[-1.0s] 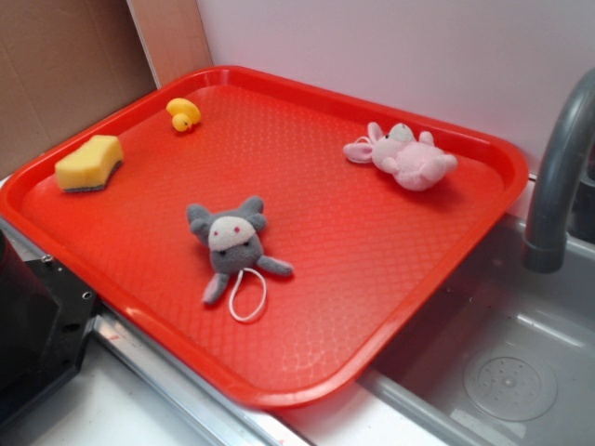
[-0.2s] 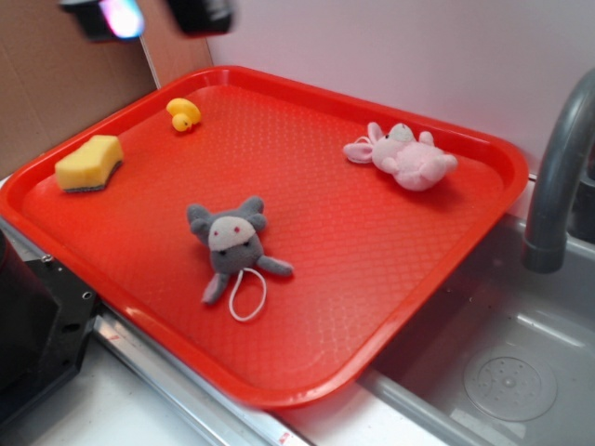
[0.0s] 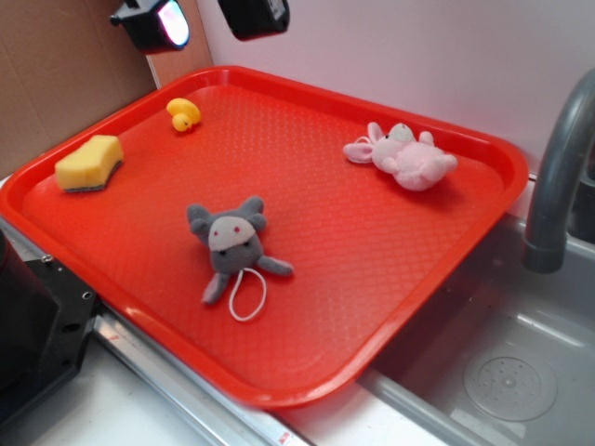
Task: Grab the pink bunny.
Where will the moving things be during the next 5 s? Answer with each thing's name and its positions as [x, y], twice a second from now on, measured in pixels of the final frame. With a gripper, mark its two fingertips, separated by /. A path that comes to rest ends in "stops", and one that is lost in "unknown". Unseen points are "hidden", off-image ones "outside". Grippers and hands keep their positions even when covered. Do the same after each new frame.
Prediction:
pink plush bunny: [406, 157] [406, 157] [408, 155] [411, 151] [399, 181] [388, 185] [389, 184] [389, 184] [389, 184] [397, 170] [403, 162]
robot's right gripper: [183, 48]/[260, 32] [188, 47]/[264, 30] [298, 114]/[371, 111] [362, 146]/[436, 139] [356, 166]/[428, 162] [332, 121]/[367, 119] [291, 84]/[342, 78] [290, 133]/[369, 125] [329, 182]/[409, 177] [368, 170]/[438, 169] [357, 162]/[409, 167]

